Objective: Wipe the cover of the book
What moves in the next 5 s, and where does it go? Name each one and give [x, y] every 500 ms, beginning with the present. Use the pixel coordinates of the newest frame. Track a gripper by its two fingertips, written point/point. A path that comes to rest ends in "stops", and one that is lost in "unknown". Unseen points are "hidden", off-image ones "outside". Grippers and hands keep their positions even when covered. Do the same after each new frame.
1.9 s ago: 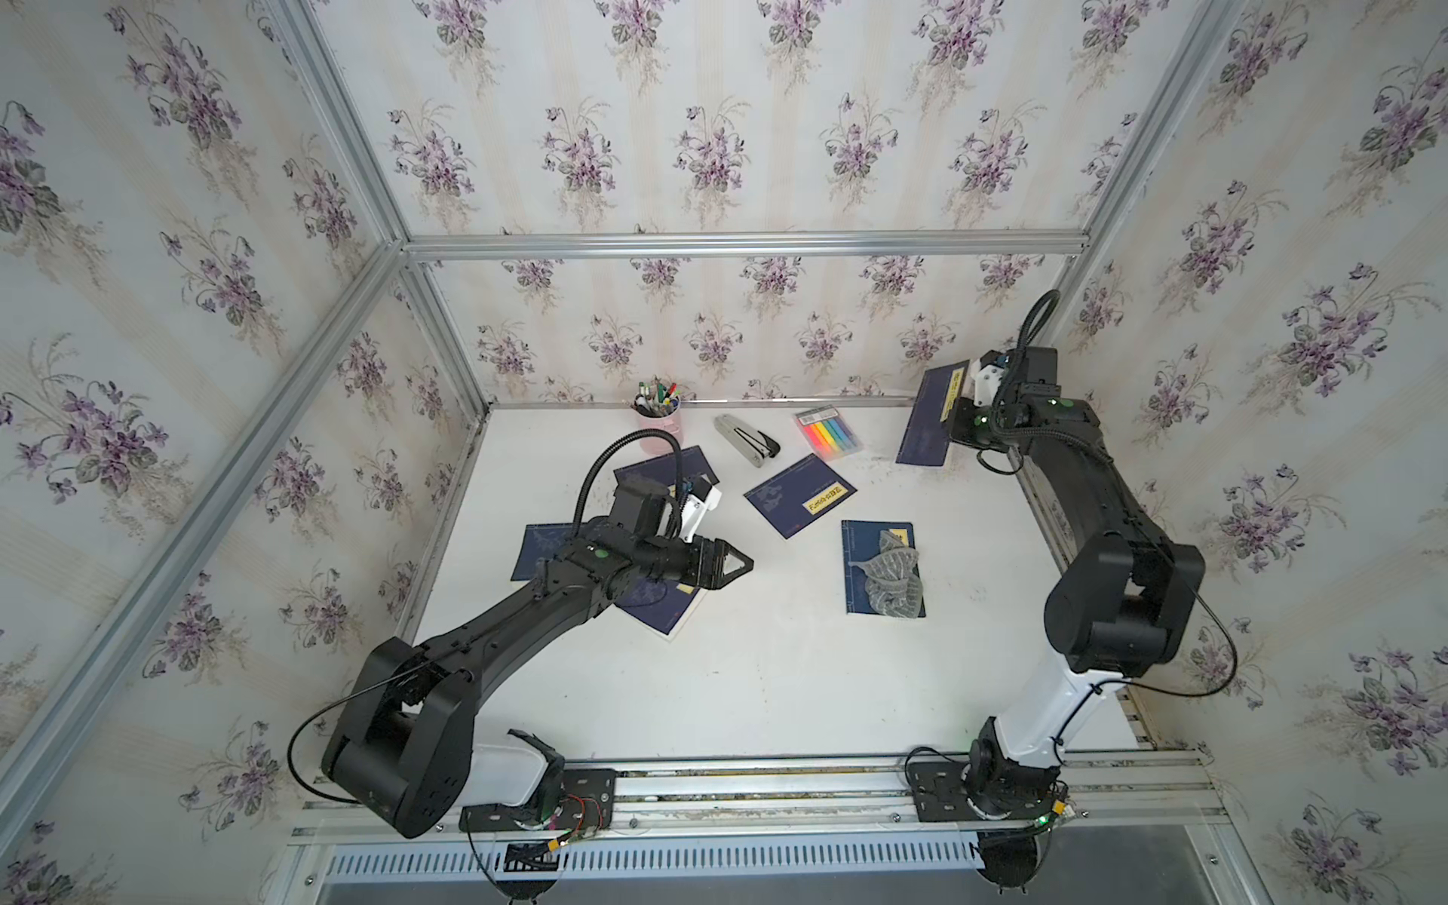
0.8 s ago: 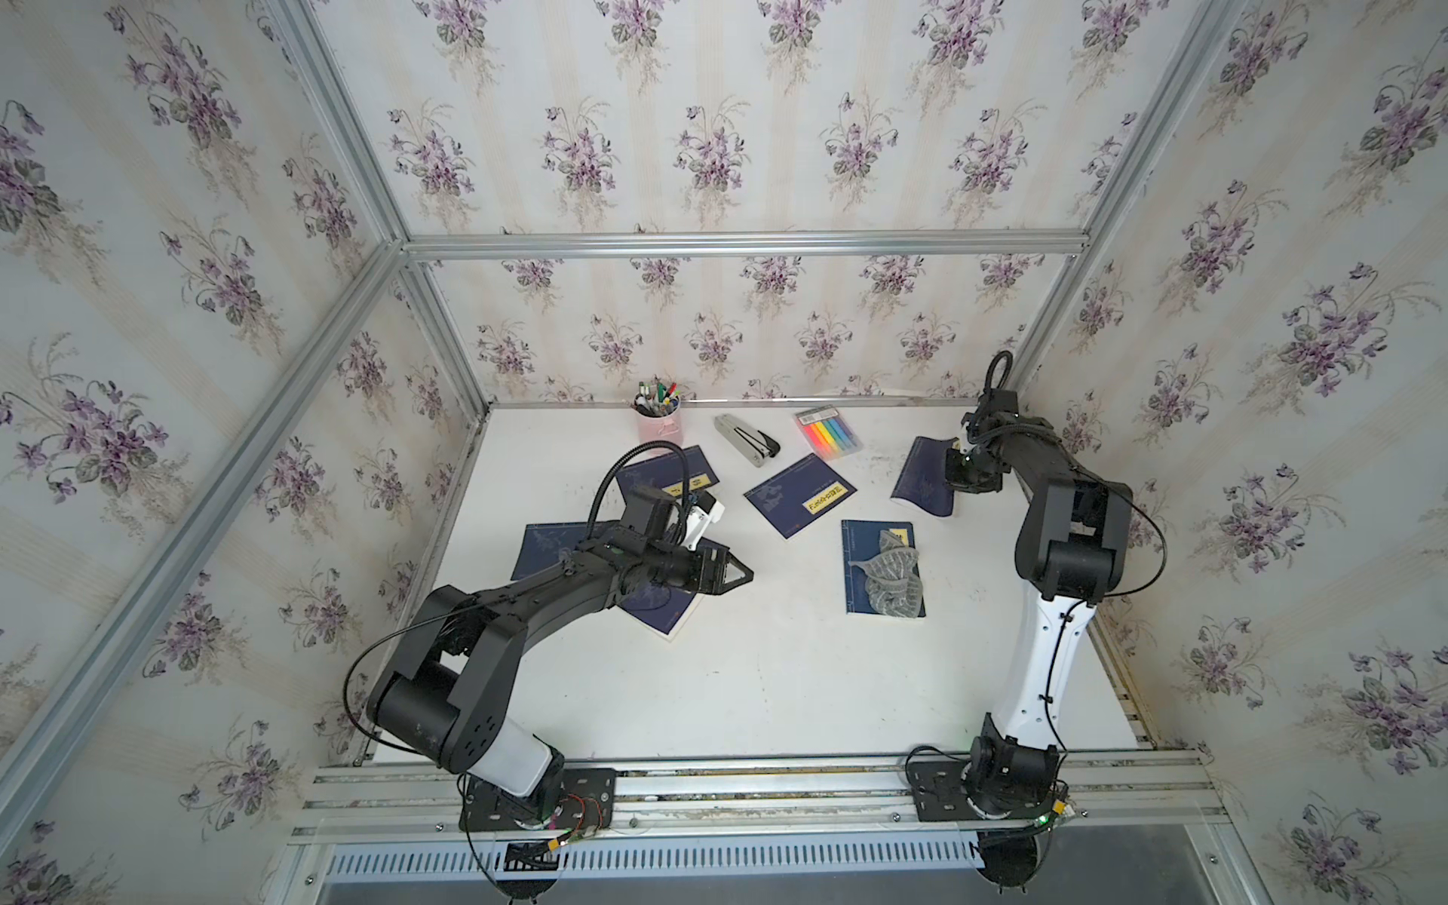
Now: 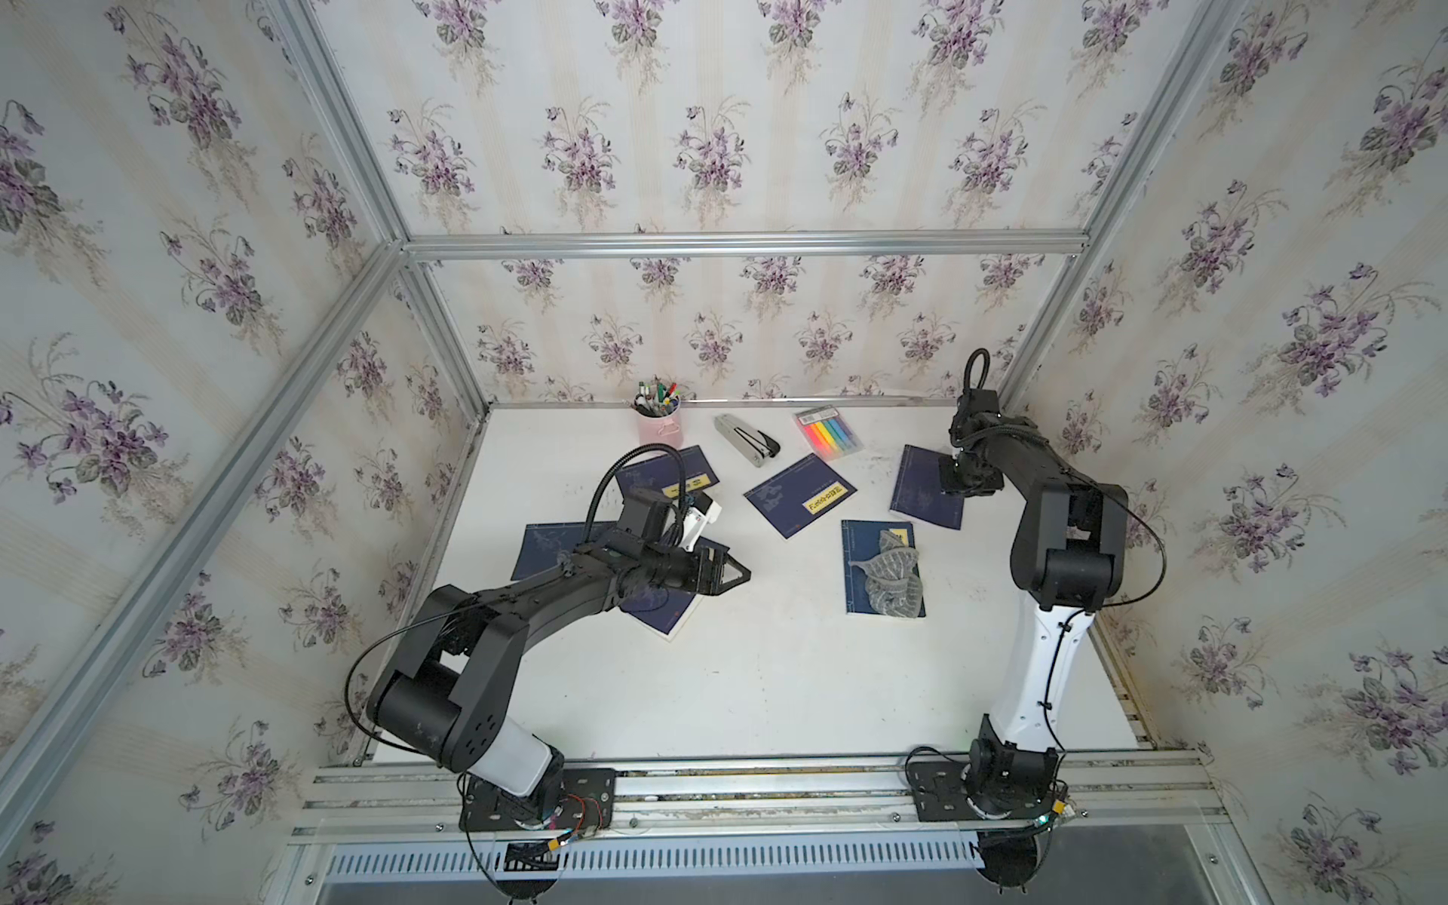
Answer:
blue book with yellow label: [882, 568] [882, 568] [882, 568] [877, 569] [848, 573] [805, 592] [784, 604] stops
grey cloth: [891, 581] [891, 581] [891, 582] [886, 585] [859, 589] [819, 612] [800, 628] stops
robot's right gripper: [952, 490]/[971, 490] [924, 479]/[951, 478] [886, 537]/[915, 543] [885, 550]/[915, 557] [867, 549]/[896, 554] [802, 579]/[829, 578] [800, 565]/[828, 565] [815, 602]/[839, 599] [790, 627]/[825, 611] [784, 644]/[819, 619] [779, 647]/[810, 622]

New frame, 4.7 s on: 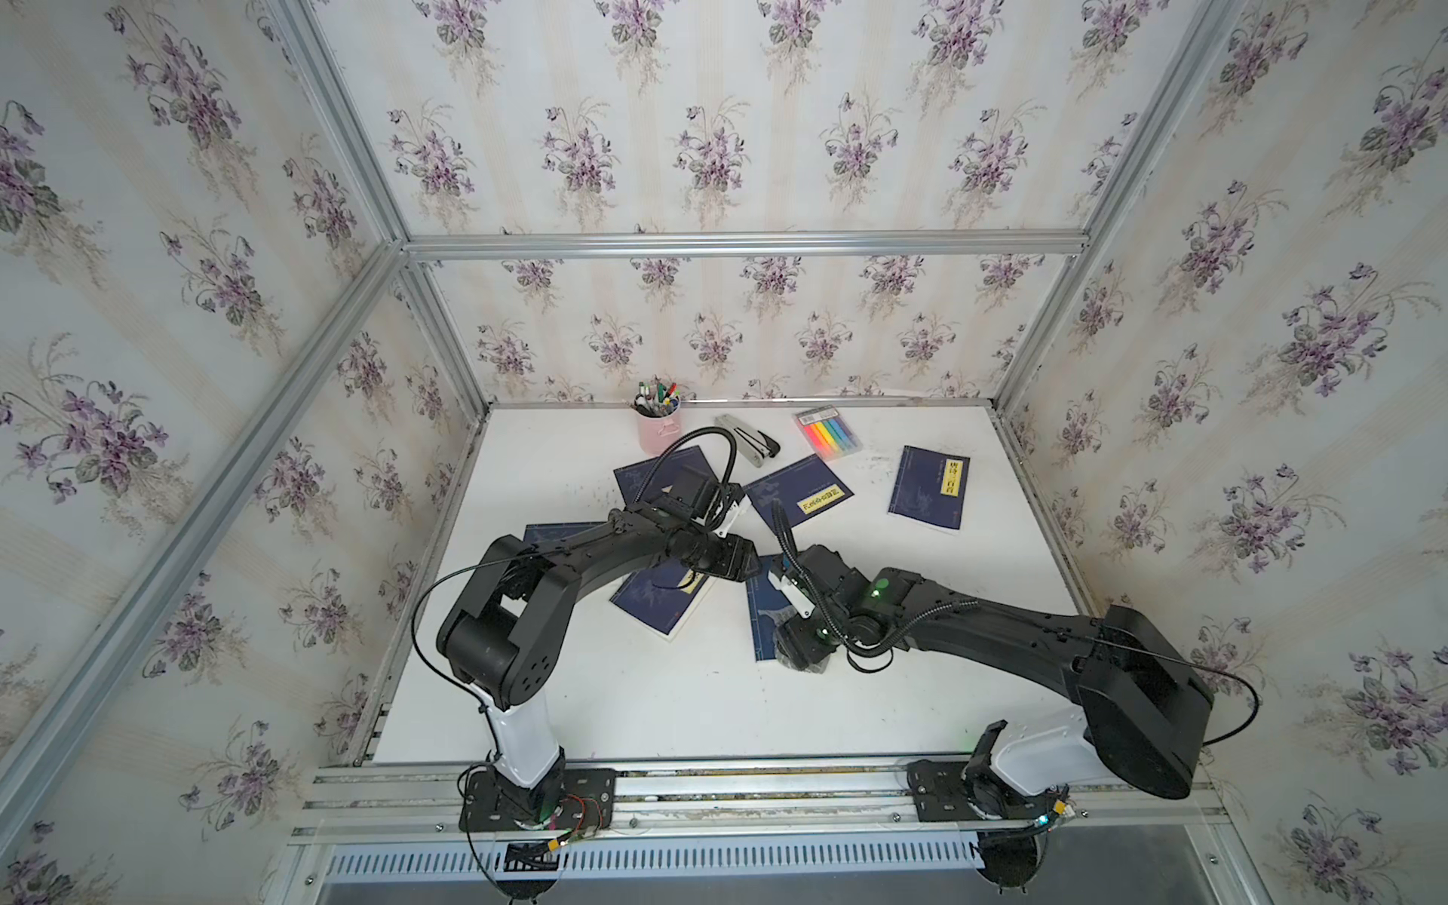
robot's left gripper: [734, 562]/[761, 568] [731, 562]/[757, 567] [735, 549]/[760, 554] [755, 565]/[770, 570] [757, 572]/[757, 572] [761, 568]/[761, 568] stops
robot's right gripper: [781, 646]/[815, 620] [782, 649]/[809, 627] [796, 638]/[798, 637] [812, 612]/[815, 611] [808, 619]/[811, 618] [782, 641]/[785, 640] [791, 635]/[793, 635] [790, 634]/[793, 634] [788, 629]/[791, 629] [804, 629]/[807, 628] [776, 623]/[779, 623]

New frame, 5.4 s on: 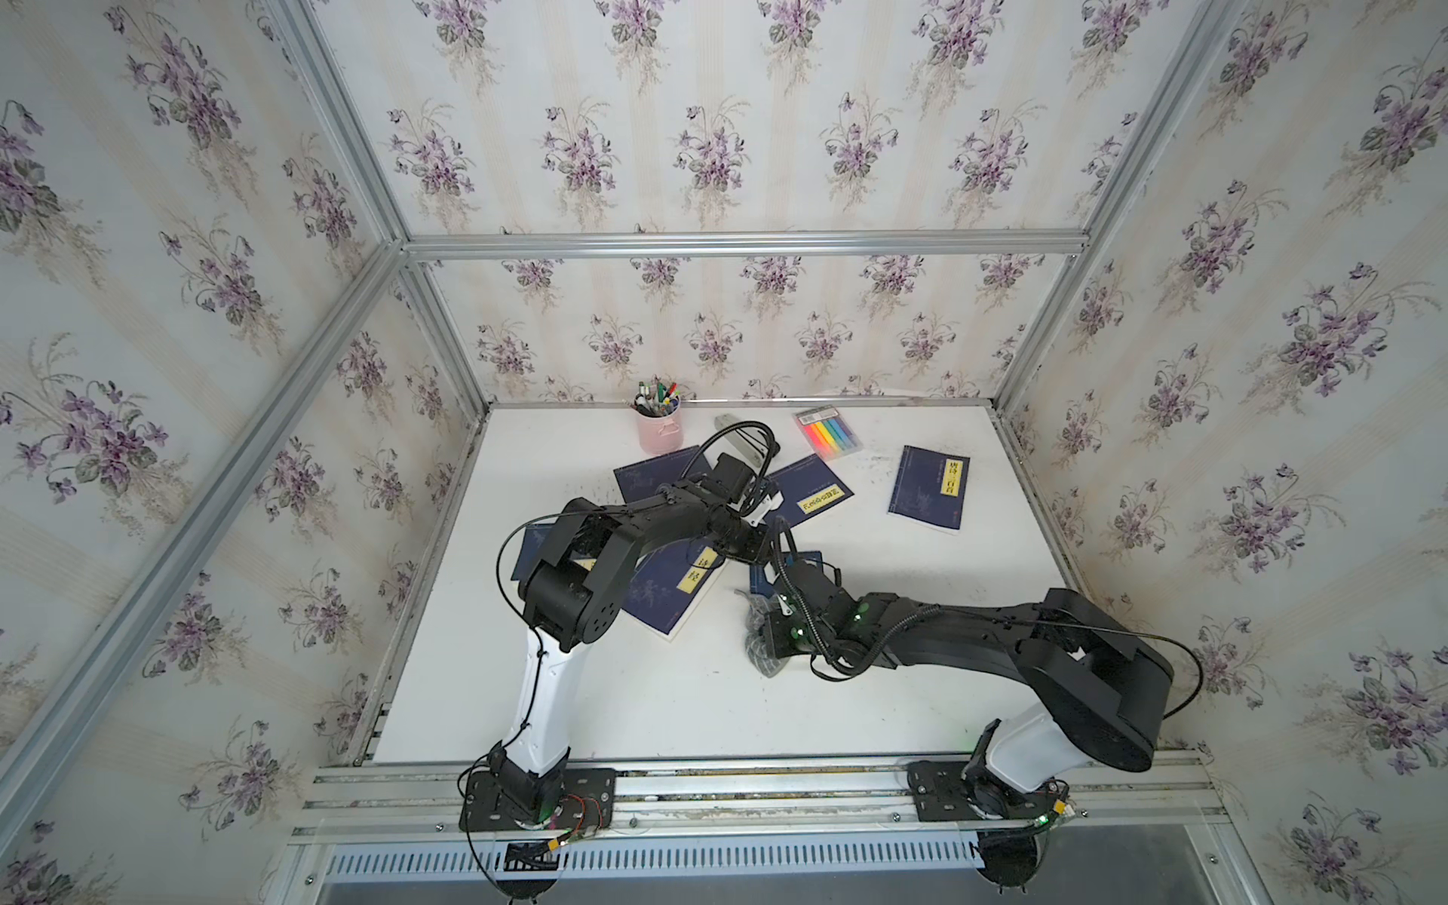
grey cloth: [769, 636] [808, 625] [814, 629] [801, 629] [796, 634] [808, 636] [774, 636] [774, 640] [815, 631] [793, 618] [783, 608]
robot's right gripper: [763, 632]/[766, 632] [809, 622]/[811, 622] [809, 625]/[811, 625] [795, 627]/[797, 627] [769, 633]/[772, 633] [814, 631]/[816, 631] [771, 628]/[773, 628] [763, 638]/[765, 637] [817, 627]/[820, 627] [792, 607]/[794, 607] [779, 608]/[781, 608]

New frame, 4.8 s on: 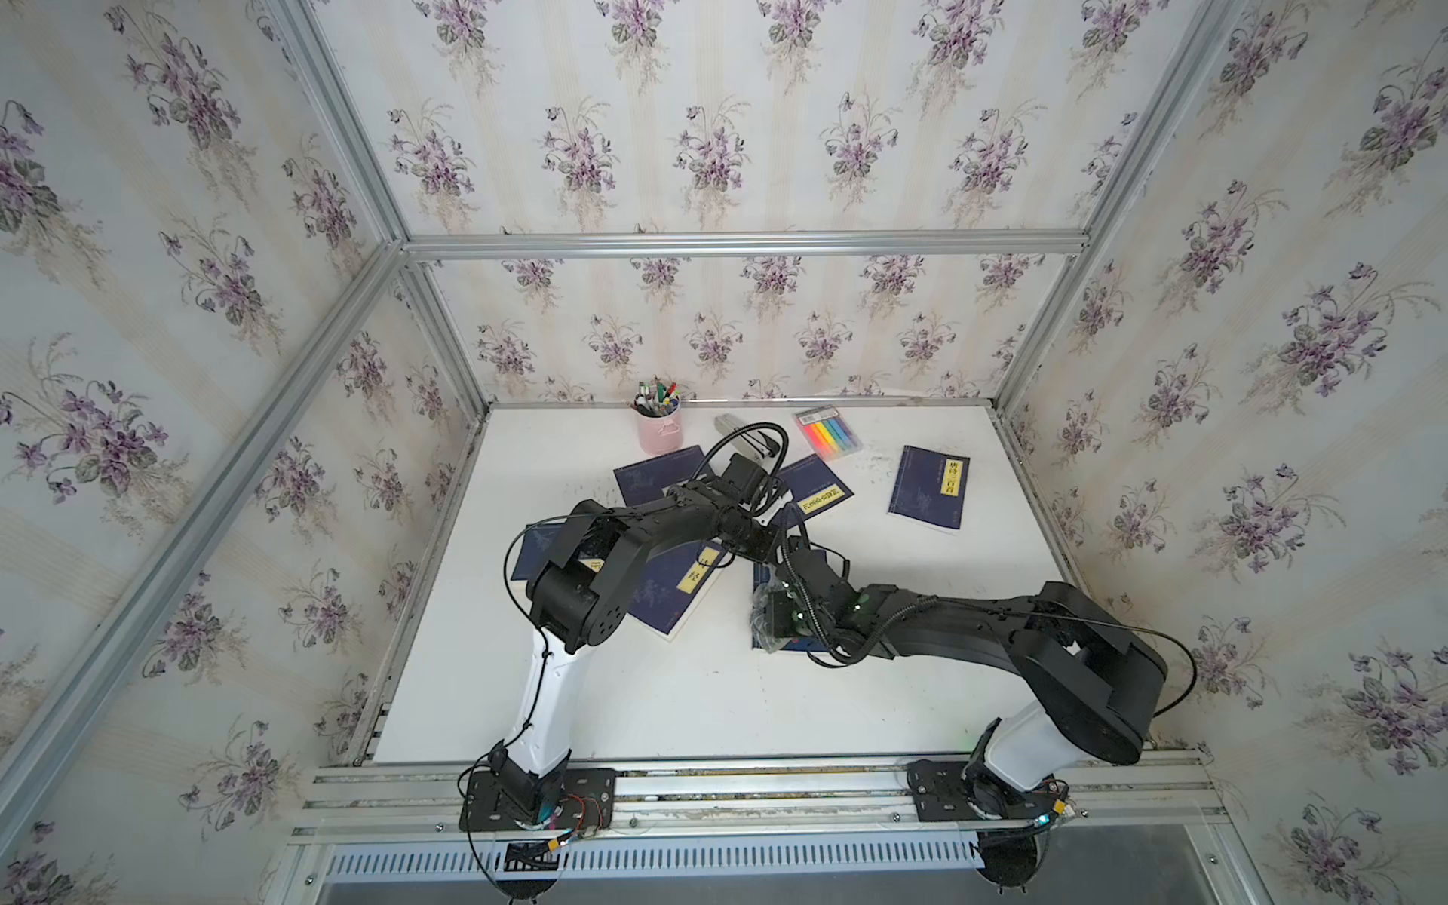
grey cloth: [771, 611] [796, 604] [806, 600] [808, 596] [820, 589] [804, 586] [814, 581] [809, 577] [806, 573] [824, 567] [832, 567]
robot's right gripper: [769, 610]/[771, 610] [806, 604]/[808, 604] [760, 603]/[763, 603] [810, 596]/[813, 597] [829, 585]/[831, 586] [799, 585]/[802, 586] [796, 578]/[798, 579] [818, 577]/[820, 578] [778, 576]/[780, 577] [829, 563]/[831, 564] [831, 561]/[833, 561]

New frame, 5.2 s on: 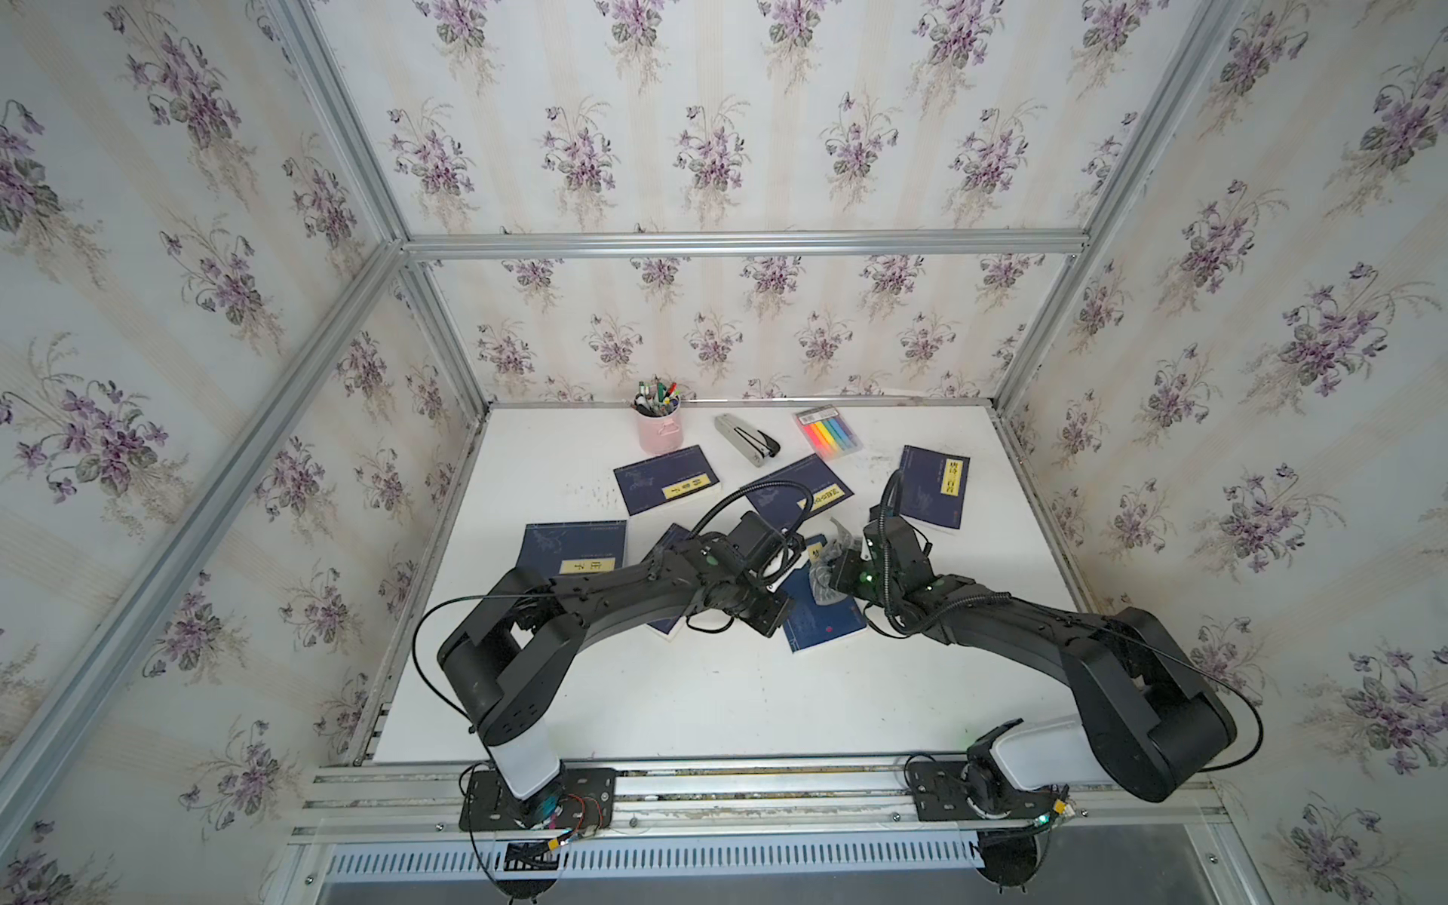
grey cloth: [833, 568] [850, 596] [844, 603] [826, 585] [808, 570] [810, 570] [819, 563] [811, 560] stops
robot's right gripper: [832, 564]/[834, 565] [850, 597]/[853, 598] [840, 621]/[842, 622] [824, 569]/[826, 569] [801, 573]/[803, 574] [806, 571]/[809, 572] [807, 565]/[809, 566] [785, 565]/[787, 566] [815, 563]/[817, 564] [789, 555]/[792, 556] [786, 559]/[788, 560]

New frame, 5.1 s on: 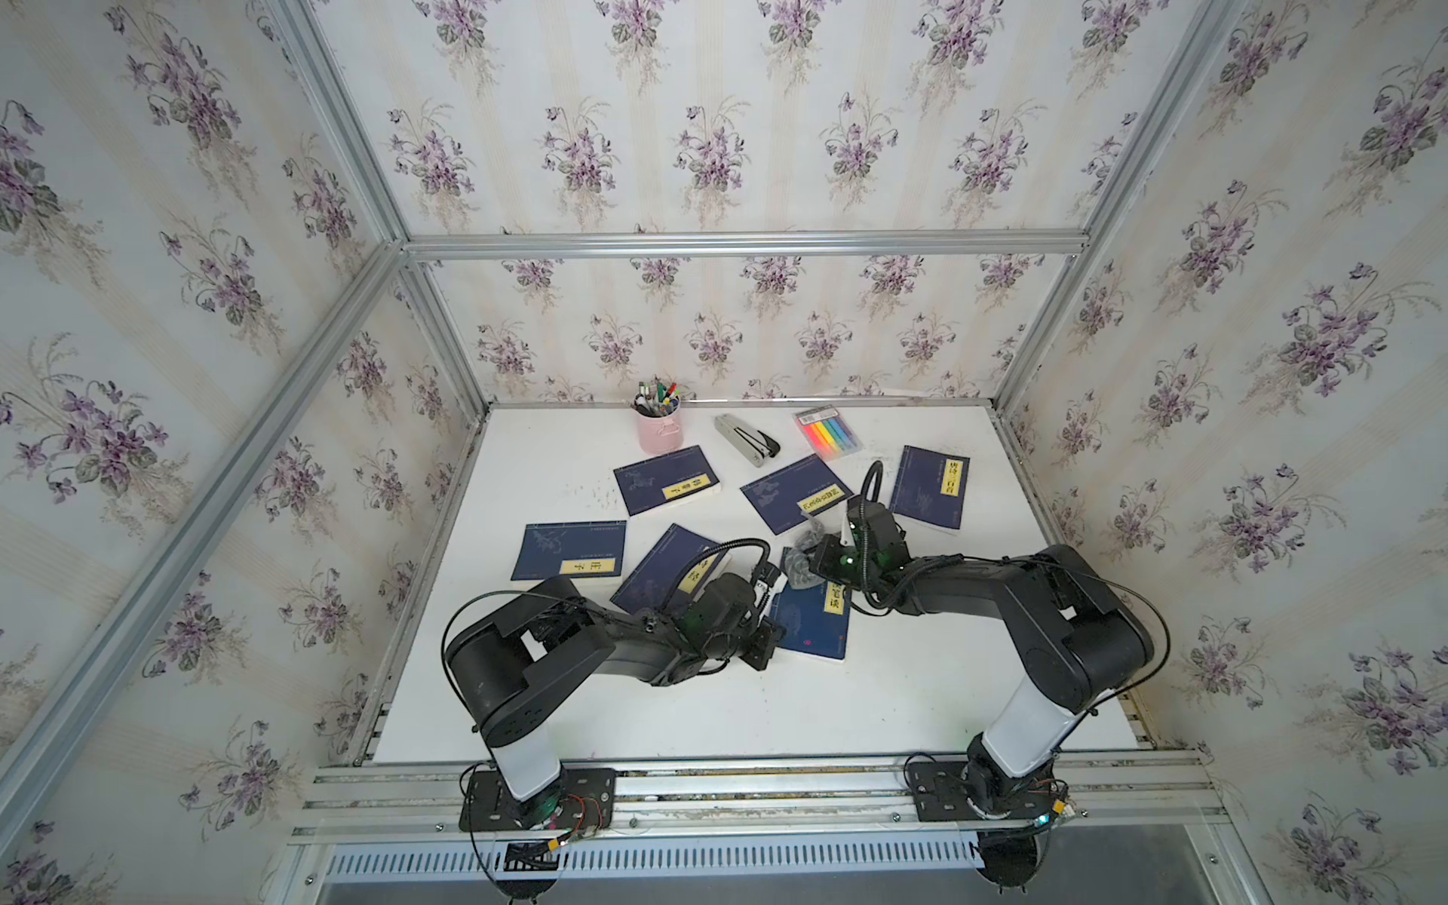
grey cloth: [808, 554] [847, 566] [843, 568] [811, 564] [778, 557] [786, 558] [811, 563] [795, 555] [802, 562] [811, 571] [783, 575]
robot's right gripper: [804, 555]/[806, 556] [847, 562]/[849, 564] [844, 570]/[846, 571] [796, 569]/[798, 569] [768, 567]/[770, 568] [774, 568]/[775, 568] [816, 567]/[818, 567] [782, 555]/[784, 556] [810, 560]/[811, 561] [803, 561]/[806, 562] [799, 588]/[801, 588]

